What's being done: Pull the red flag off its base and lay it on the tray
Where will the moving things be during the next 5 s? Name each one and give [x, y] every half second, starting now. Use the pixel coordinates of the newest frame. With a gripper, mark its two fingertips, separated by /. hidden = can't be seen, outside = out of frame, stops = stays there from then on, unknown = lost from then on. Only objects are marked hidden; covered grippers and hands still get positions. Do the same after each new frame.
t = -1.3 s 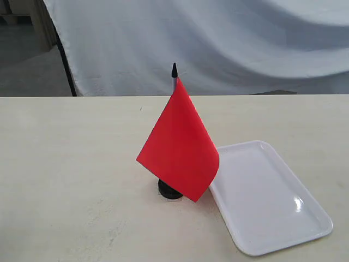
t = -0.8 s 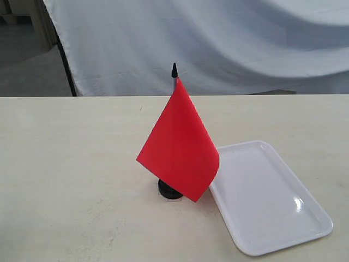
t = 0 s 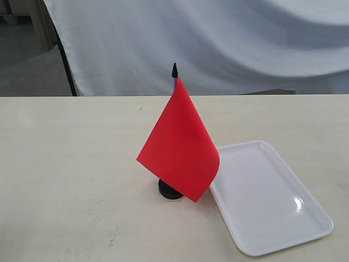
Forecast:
red flag on a thin pole: [179, 144] [179, 144] [179, 144] [187, 141] [182, 136] [177, 131] [177, 97] [240, 113] [263, 167] [256, 195] [253, 202]
robot's right gripper: outside outside [211, 169]/[211, 169] [185, 168]/[225, 154] [154, 166]/[190, 145] [165, 155]/[168, 154] [166, 124]/[169, 123] [253, 143]/[255, 141] [274, 192]/[277, 191] [258, 210]/[270, 205] [248, 199]/[278, 185]

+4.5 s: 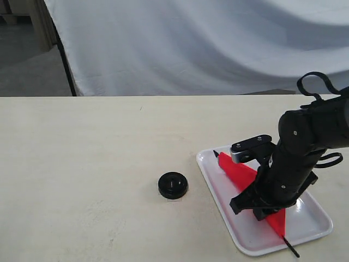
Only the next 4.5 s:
red flag on a thin pole: [256, 195] [253, 202] [252, 205] stops
robot's right gripper: [258, 210]/[270, 205] [248, 199]/[278, 185] [273, 171]/[274, 170] [331, 182]/[331, 182] outside outside outside outside outside outside

